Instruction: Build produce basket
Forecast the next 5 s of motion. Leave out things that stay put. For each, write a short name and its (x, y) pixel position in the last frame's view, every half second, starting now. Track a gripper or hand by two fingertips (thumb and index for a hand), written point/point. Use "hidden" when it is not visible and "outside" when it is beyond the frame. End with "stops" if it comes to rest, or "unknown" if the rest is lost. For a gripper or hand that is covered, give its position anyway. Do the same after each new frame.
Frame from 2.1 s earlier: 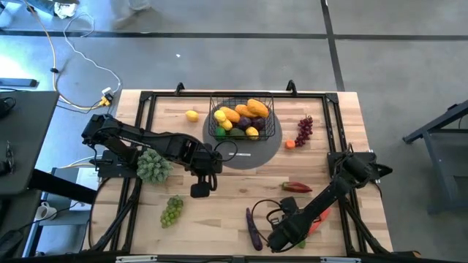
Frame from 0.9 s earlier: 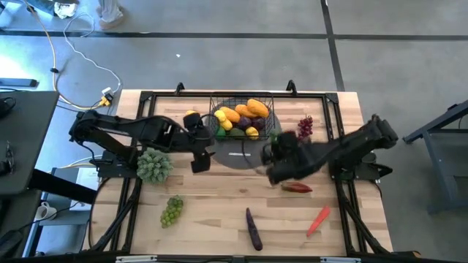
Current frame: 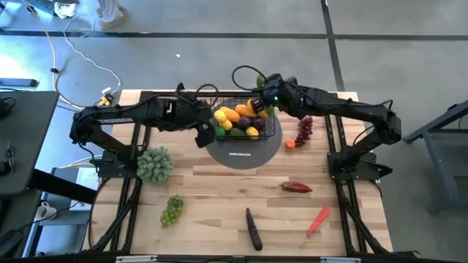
green cucumber: (265, 95) (259, 104) (258, 115) (260, 121) (262, 124) stops
operator's hand: outside outside outside outside (121, 252)/(113, 247) outside outside (130, 249)/(139, 232) (136, 249)/(144, 234) (142, 251)/(149, 237) (144, 253)/(152, 239)
robot's left gripper: (206, 109)/(213, 126) (191, 87)/(203, 102) (179, 72)/(191, 87) (177, 66)/(188, 80) (180, 67)/(189, 83) (181, 72)/(187, 87) (184, 74)/(187, 90) (191, 81)/(191, 97) (192, 95)/(189, 109) (192, 103)/(190, 116) (190, 110)/(188, 122)
robot's right gripper: (260, 89)/(264, 87) (251, 95)/(254, 93) (252, 106)/(256, 105) (256, 114)/(262, 112) (254, 112)/(263, 111) (257, 105)/(267, 103) (262, 97)/(271, 95) stops

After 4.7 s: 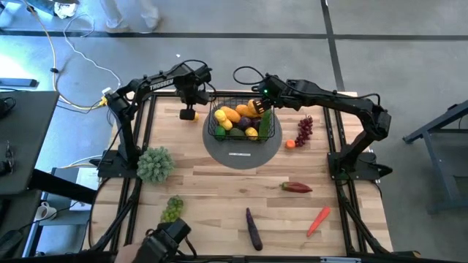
yellow lemon: (192, 115) (192, 115) (192, 115) (192, 115) (192, 115) hidden hidden hidden (225, 103) stops
operator's hand: (143, 252)/(151, 238) (145, 254)/(152, 240) (147, 253)/(155, 239) (149, 253)/(156, 239) (149, 254)/(156, 240) outside outside outside (183, 253)/(183, 240) (184, 250)/(181, 239) (185, 248)/(179, 238)
robot's left gripper: (191, 105)/(189, 117) (191, 109)/(189, 122) (192, 111)/(191, 123) (192, 112)/(192, 123) (191, 115)/(191, 121) (191, 107)/(192, 114) (192, 94)/(194, 102) (213, 88)/(215, 97) (225, 95)/(227, 103) (225, 101)/(227, 110) (222, 96)/(225, 108)

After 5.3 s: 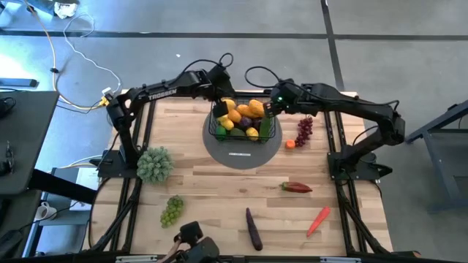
small orange fruit: (290, 144) (290, 144) (290, 144) (290, 144) hidden hidden hidden hidden (288, 144) (278, 145) (268, 146)
robot's left gripper: (221, 92)/(225, 105) (224, 93)/(227, 105) (220, 106)/(224, 117) (221, 108)/(225, 119) (214, 110)/(220, 121) (210, 112)/(217, 124) (210, 114)/(217, 125) (205, 119)/(211, 130) stops
robot's right gripper: (272, 105)/(282, 101) (290, 109)/(300, 106) (301, 113)/(311, 109) (297, 130)/(306, 126) (296, 135)/(305, 133) (290, 142)/(299, 138) (286, 144)/(294, 137) (287, 149)/(294, 142) (286, 150)/(292, 144) (283, 154)/(287, 151) (269, 159)/(272, 156)

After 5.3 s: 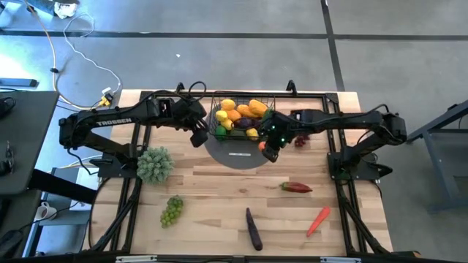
small orange fruit: (263, 146) (253, 128) (252, 125) (253, 126) (251, 129) stops
robot's left gripper: (202, 119)/(208, 131) (201, 120)/(207, 131) (201, 120)/(207, 131) (201, 120)/(207, 131) (202, 120)/(208, 132) (200, 140)/(205, 153) (188, 163)/(194, 175) (178, 179)/(184, 192) (173, 187)/(181, 197) (170, 196)/(180, 204) (165, 203)/(177, 211)
robot's right gripper: (263, 152)/(265, 148) (252, 128)/(254, 124) (251, 130)/(253, 126) (251, 131)/(255, 124) (252, 130)/(257, 123) (251, 132)/(257, 126) (252, 143)/(259, 137) (256, 155)/(263, 149) (260, 160)/(267, 153) stops

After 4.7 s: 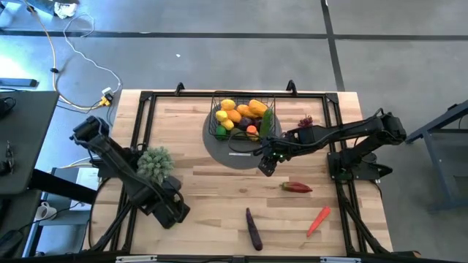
green grape bunch: hidden hidden hidden hidden hidden hidden (226, 137) (226, 109) stops
robot's left gripper: (167, 199)/(179, 208) (166, 205)/(178, 213) (165, 209)/(176, 217) (171, 215)/(175, 219) (191, 206)/(194, 209) (211, 174)/(215, 176) (231, 143)/(234, 146) (227, 116)/(229, 119) (225, 109)/(228, 112) (224, 108)/(227, 111) (226, 109)/(229, 116)
robot's right gripper: (261, 162)/(267, 154) (261, 162)/(267, 154) (262, 162)/(267, 154) (262, 163)/(268, 155) (263, 166)/(269, 158) (261, 149)/(266, 142) (262, 134)/(269, 129) (265, 128)/(273, 126) (271, 131)/(280, 130) (278, 134)/(288, 134) (282, 133)/(292, 133)

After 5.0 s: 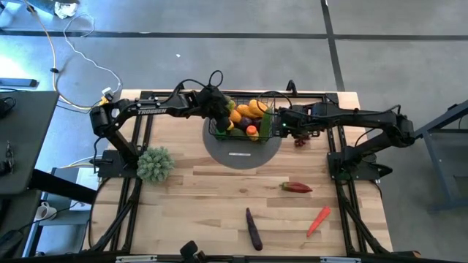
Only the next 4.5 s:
small orange fruit: (252, 130) (252, 130) (257, 134) stops
green grape bunch: (227, 109) (227, 110) (230, 120) (231, 123) stops
red grape bunch: (304, 131) (304, 131) (304, 131) (304, 131) (304, 131) (304, 131) (304, 131) (300, 121) (296, 108) (292, 98)
robot's left gripper: (226, 109)/(229, 116) (223, 109)/(229, 118) (223, 108)/(229, 117) (225, 90)/(231, 100) (219, 76)/(225, 86) (218, 75)/(224, 84) (218, 75)/(224, 84) (216, 77)/(223, 87) (211, 78)/(218, 87) (205, 77)/(213, 85)
robot's right gripper: (282, 133)/(292, 133) (285, 132)/(295, 132) (290, 130)/(300, 129) (294, 125)/(306, 125) (302, 125)/(314, 126) (302, 126)/(313, 128) (299, 130)/(309, 133) (302, 133)/(303, 134) (294, 122)/(294, 122) (289, 87)/(289, 87)

